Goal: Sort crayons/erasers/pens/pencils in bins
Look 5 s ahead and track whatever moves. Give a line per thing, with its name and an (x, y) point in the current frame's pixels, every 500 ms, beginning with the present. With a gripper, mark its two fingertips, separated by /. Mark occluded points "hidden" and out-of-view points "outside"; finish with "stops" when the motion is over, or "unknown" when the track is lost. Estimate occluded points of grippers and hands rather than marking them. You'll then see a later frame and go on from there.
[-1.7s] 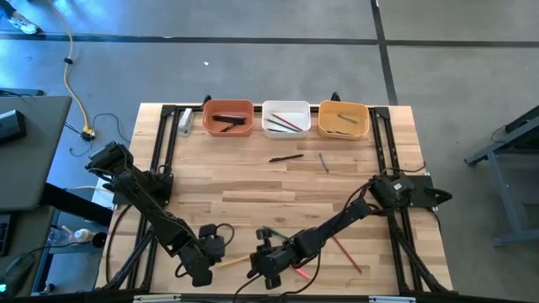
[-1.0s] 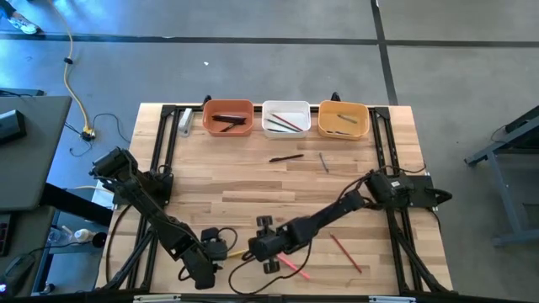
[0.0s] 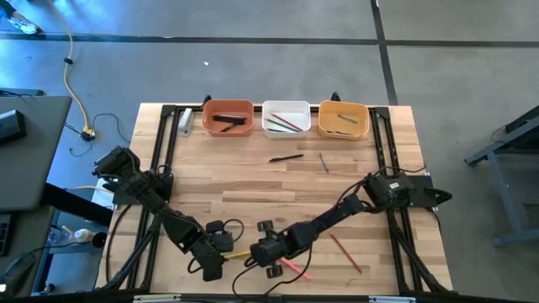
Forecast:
yellow pencil: (235, 256) (234, 255) (234, 255) hidden hidden (287, 118) (291, 109) (288, 113) (286, 122) stops
robot's left gripper: (228, 252)/(227, 260) (226, 252)/(226, 260) (227, 255)/(227, 256) (230, 238)/(230, 239) (259, 192)/(259, 192) (272, 131)/(272, 132) (282, 115)/(282, 116) (279, 120)/(279, 120) (281, 116)/(282, 119) (286, 114)/(286, 114) (263, 150)/(263, 150)
robot's right gripper: (257, 251)/(257, 250) (254, 251)/(254, 251) (253, 253)/(253, 253) (264, 249)/(263, 242) (281, 238)/(280, 237) (295, 196)/(295, 196) (297, 192)/(297, 192) (297, 193)/(297, 193) (297, 192)/(297, 192) (296, 185)/(296, 185) (296, 178)/(296, 178)

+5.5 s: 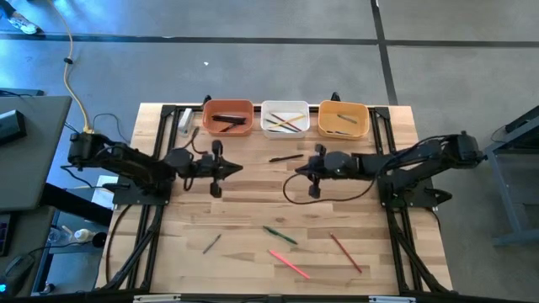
black pen: (286, 157) (286, 157) (286, 157) (277, 155) (269, 146) (265, 141) (263, 142) (263, 143) (263, 142) (248, 130) (236, 119)
robot's left gripper: (243, 168)/(243, 168) (241, 168)/(241, 168) (241, 169)/(241, 169) (241, 163)/(241, 163) (239, 149)/(239, 150) (249, 140)/(250, 145) (260, 136)/(262, 141) (262, 135)/(263, 138) (261, 134)/(262, 136) (250, 124)/(251, 125) (233, 111)/(234, 112)
robot's right gripper: (295, 171)/(295, 171) (295, 160)/(296, 156) (299, 156)/(299, 151) (294, 159)/(294, 158) (279, 154)/(279, 154) (273, 154)/(273, 154) (272, 157)/(273, 157) (273, 158)/(273, 158) (273, 161)/(273, 157) (275, 161)/(276, 152) (275, 157)/(275, 157)

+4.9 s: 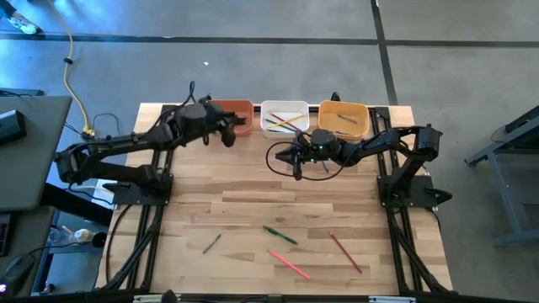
robot's left gripper: (236, 114)/(237, 116) (232, 104)/(233, 106) (233, 104)/(234, 106) (234, 111)/(234, 112) (230, 106)/(232, 111) (240, 115)/(240, 115) (239, 154)/(239, 154) (238, 163)/(238, 163) stops
robot's right gripper: (275, 158)/(275, 156) (276, 158)/(276, 158) (276, 158)/(276, 158) (276, 158)/(276, 158) (276, 158)/(276, 158) (280, 153)/(280, 153) (289, 155)/(289, 155) (328, 164)/(330, 163) (323, 166)/(328, 163) (324, 168)/(325, 168) (326, 155)/(326, 154)

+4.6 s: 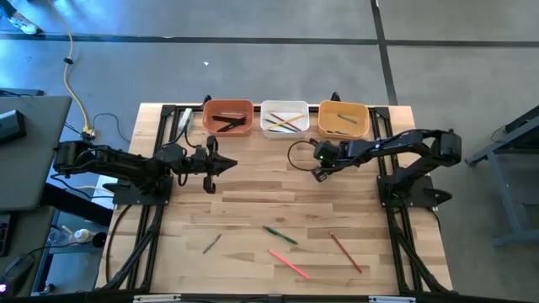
robot's left gripper: (238, 163)/(238, 163) (238, 163)/(238, 163) (238, 163)/(238, 163) (238, 163)/(238, 163) (238, 163)/(238, 163) (238, 165)/(238, 165) (255, 183)/(255, 183) (260, 188)/(260, 188) (260, 188)/(260, 188) (261, 184)/(261, 184) (261, 178)/(261, 178)
robot's right gripper: (324, 168)/(324, 168) (332, 145)/(332, 144) (340, 124)/(341, 124) (340, 123)/(341, 123) (338, 123)/(342, 119) (324, 151)/(324, 151) (333, 203)/(333, 203) (345, 238)/(346, 236) (340, 250)/(345, 244) (341, 248)/(343, 246) (327, 238)/(327, 238)

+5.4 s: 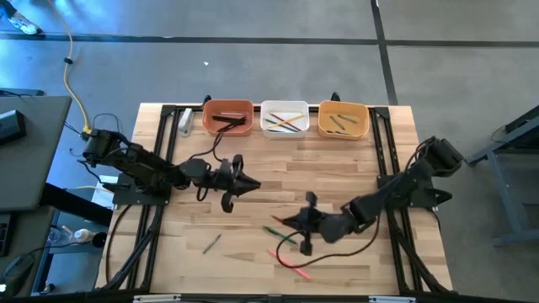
red pencil: (287, 224) (278, 215) (274, 211) (272, 182) hidden hidden (282, 114) stops
robot's left gripper: (261, 185)/(260, 187) (267, 199)/(263, 209) (267, 207)/(267, 208) (268, 184)/(268, 184) (279, 128)/(279, 128) (290, 110)/(290, 110) (289, 110)/(289, 110) (289, 109)/(289, 110) (290, 109)/(290, 109) (278, 135)/(278, 135) (258, 182)/(258, 182)
robot's right gripper: (284, 223)/(284, 223) (270, 209)/(270, 209) (270, 210)/(270, 209) (289, 201)/(291, 190) (313, 175)/(314, 174) (316, 171)/(316, 171) (309, 171)/(309, 171) (309, 168)/(309, 168) (307, 173)/(307, 173) (306, 182)/(306, 182) (304, 198)/(304, 198)

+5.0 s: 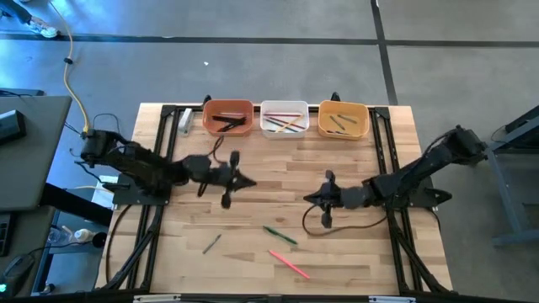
green pen: (280, 235) (280, 235) (280, 235) (275, 224) (263, 195) (251, 167) (245, 169) (241, 169) (239, 167) (238, 155) (237, 128)
robot's left gripper: (258, 182)/(258, 182) (252, 206)/(252, 206) (252, 203)/(252, 203) (253, 196)/(253, 196) (247, 174)/(247, 174) (238, 169)/(238, 172) (238, 163)/(237, 170) (237, 165)/(236, 170) (235, 169)/(235, 170) (240, 151)/(240, 152) (234, 116)/(235, 117)
robot's right gripper: (304, 198)/(304, 198) (295, 234)/(295, 232) (291, 244)/(293, 236) (292, 236)/(292, 235) (278, 203)/(278, 203) (260, 179)/(261, 178) (252, 178)/(252, 177) (252, 180)/(252, 180) (251, 184)/(251, 181) (265, 188)/(267, 179) (288, 192)/(288, 191)

